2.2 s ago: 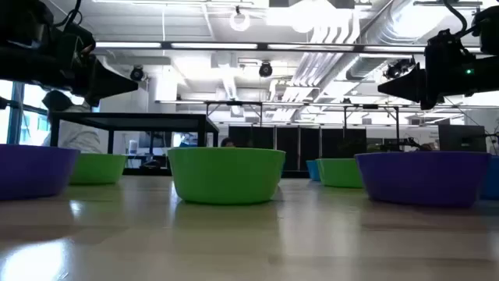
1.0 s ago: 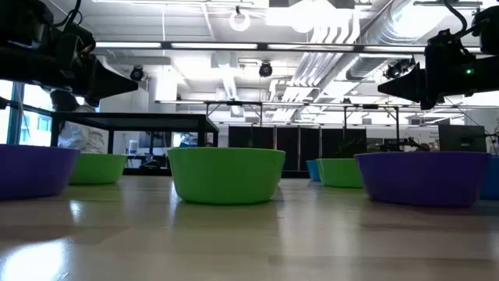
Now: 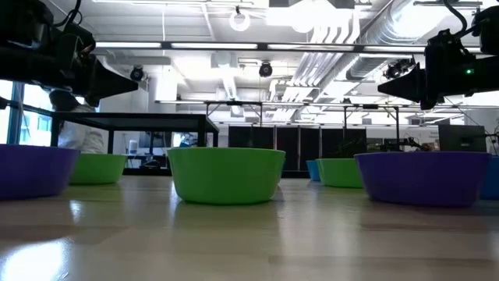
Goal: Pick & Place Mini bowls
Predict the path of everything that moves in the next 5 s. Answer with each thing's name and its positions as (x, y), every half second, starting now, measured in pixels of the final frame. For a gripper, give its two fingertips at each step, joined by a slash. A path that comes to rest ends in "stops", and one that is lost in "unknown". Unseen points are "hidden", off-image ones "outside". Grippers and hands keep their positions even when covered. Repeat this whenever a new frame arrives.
purple bowl: (17, 172) (17, 172) (17, 172) (17, 172) (17, 172) (17, 172) (17, 172) (17, 172) (16, 171) (16, 171) (30, 149)
robot's left gripper: (137, 87)/(137, 87) (136, 84)/(136, 83) (132, 67)/(132, 67) (138, 81)/(138, 81) (137, 90)/(135, 85) (102, 97)/(94, 89) (26, 114)/(6, 104) (11, 145)/outside outside outside outside

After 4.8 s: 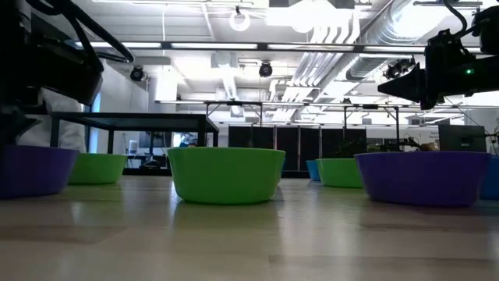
purple bowl: (16, 171) (51, 116) (120, 57) (142, 62) (130, 101) (127, 105) (129, 111) stops
robot's left gripper: outside (55, 120)/(55, 120) (140, 38)/(140, 38) (158, 67)/(158, 67) (139, 107)/(139, 107) (137, 112)/(137, 112) (138, 118)/(138, 118) (134, 118)/(135, 118) (130, 118)/(131, 118) (131, 107)/(134, 107) (136, 79)/(138, 79)

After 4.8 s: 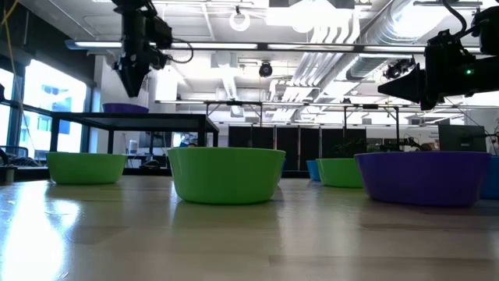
robot's left gripper: (131, 95)/(135, 95) (172, 47)/(172, 47) (205, 66)/(205, 66) (186, 80)/(186, 80) (184, 84)/(184, 84) (185, 76)/(185, 76) (186, 72)/(186, 72) (193, 67)/(193, 67) (200, 64)/(200, 64) stops
robot's right gripper: (379, 90)/(379, 90) (379, 90)/(379, 90) (379, 90)/(379, 90) (379, 90)/(379, 90) (379, 90)/(379, 90) (379, 90)/(379, 90) (379, 88)/(379, 88) (378, 80)/(378, 80) (361, 125)/(362, 125) (354, 154)/(362, 156) (348, 166)/(355, 168)

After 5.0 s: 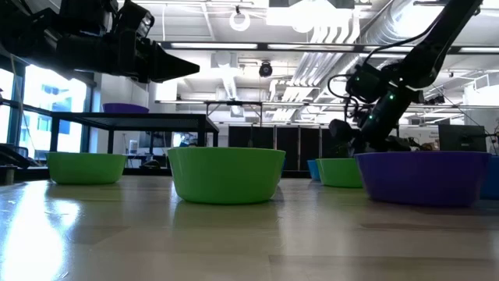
blue bowl: (330, 171) (323, 154) (317, 136) (294, 127) (266, 119) (260, 108) (253, 110) (230, 100) (208, 90) (194, 98) (189, 114)
robot's left gripper: (200, 67)/(200, 67) (200, 67)/(200, 67) (200, 74)/(200, 74) (217, 82)/(217, 82) (240, 81)/(237, 85) (247, 98)/(242, 105) (237, 110)/(235, 112) (226, 109)/(225, 109) (216, 75)/(216, 75) (198, 107)/(198, 107) (194, 115)/(194, 115)
robot's right gripper: (348, 166)/(355, 168) (349, 168)/(350, 168) (335, 136)/(335, 136) (302, 113)/(303, 113) (275, 114)/(275, 114) (266, 106)/(266, 106) (261, 101)/(262, 101) (264, 79)/(268, 84) (295, 71)/(295, 73) (301, 92)/(301, 92) (300, 91)/(300, 91)

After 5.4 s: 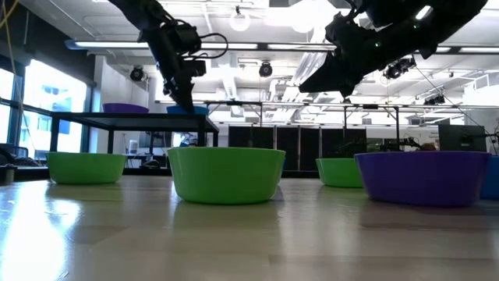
green bowl: (87, 168) (87, 168) (87, 168) (87, 168) (87, 168) (87, 168) (87, 168) (86, 168) (86, 168) (113, 115) (141, 62)
robot's left gripper: (192, 116)/(193, 115) (190, 106)/(193, 106) (210, 80)/(210, 80) (235, 63)/(235, 62) (252, 79)/(252, 79) (212, 93)/(212, 93) (131, 116)/(131, 116) (114, 145)/(118, 146) (93, 169)/(100, 172) (110, 144)/(110, 144) (154, 55)/(154, 55)
robot's right gripper: (299, 89)/(299, 90) (299, 89)/(299, 89) (297, 86)/(297, 86) (303, 69)/(303, 69) (317, 77)/(317, 77) stops

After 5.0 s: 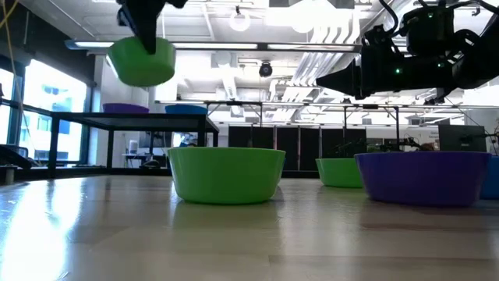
green bowl: (141, 62) (141, 82) (136, 103) stops
robot's left gripper: (154, 55)/(154, 55) (154, 82)/(154, 82) (141, 104)/(141, 104) (145, 105)/(146, 105) (149, 91)/(152, 91) (180, 68)/(180, 68) (208, 70)/(208, 70) (209, 79)/(209, 79) (210, 98)/(210, 98) (211, 96)/(211, 96) (209, 103)/(210, 102)
robot's right gripper: (317, 81)/(317, 81) (317, 81)/(317, 81) (317, 81)/(317, 81) (317, 81)/(317, 81) (317, 81)/(317, 81) (317, 82)/(317, 82) (316, 83)/(316, 83) (317, 95)/(317, 95) (318, 97)/(318, 97) (328, 130)/(328, 130) (330, 142)/(332, 143)

